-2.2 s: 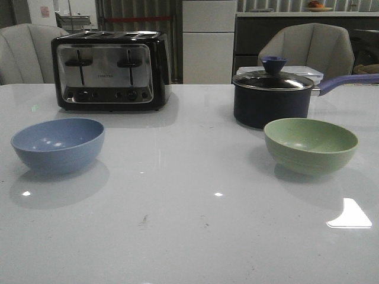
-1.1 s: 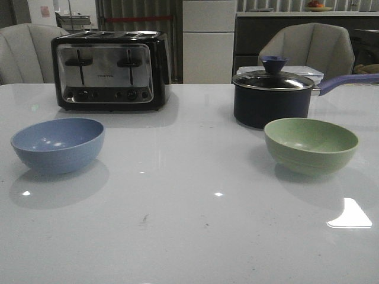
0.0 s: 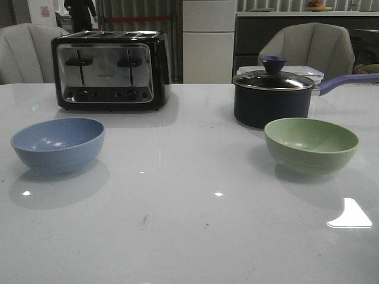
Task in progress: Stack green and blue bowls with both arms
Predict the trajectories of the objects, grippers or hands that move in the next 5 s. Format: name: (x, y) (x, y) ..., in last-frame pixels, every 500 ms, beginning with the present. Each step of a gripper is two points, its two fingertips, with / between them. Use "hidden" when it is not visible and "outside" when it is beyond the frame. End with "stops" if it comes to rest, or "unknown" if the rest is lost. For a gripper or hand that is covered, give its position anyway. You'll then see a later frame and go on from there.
green bowl: (311, 146) (311, 146) (311, 146) (312, 145) (291, 113) (198, 146) (190, 189) stops
robot's left gripper: outside outside outside outside outside outside outside outside outside outside outside/(34, 132)
robot's right gripper: outside outside (342, 133)/outside (343, 147)/(357, 148) (323, 108)/(335, 108) (232, 132)/(243, 131) (223, 175)/(235, 172) (220, 119)/(247, 115) (320, 79)/(351, 73) (361, 66)/outside (363, 70)/outside

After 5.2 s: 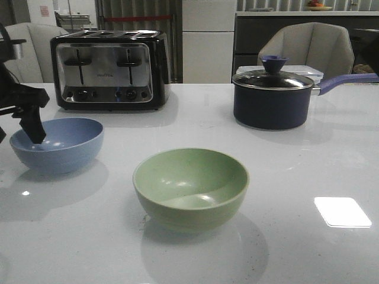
blue bowl: (58, 146) (90, 114) (122, 83) (179, 130) (190, 167) (190, 172) stops
robot's left gripper: (9, 144)/(40, 144) (26, 147)/(34, 146) (79, 76)/(86, 75) (150, 119)/(158, 119) (160, 151)/(177, 153) (131, 66)/(156, 68) outside/(10, 60) outside outside outside outside
robot's right gripper: (363, 70)/outside (364, 70)/outside (364, 71)/outside (365, 71)/outside (365, 71)/outside (363, 69)/outside outside outside outside outside outside

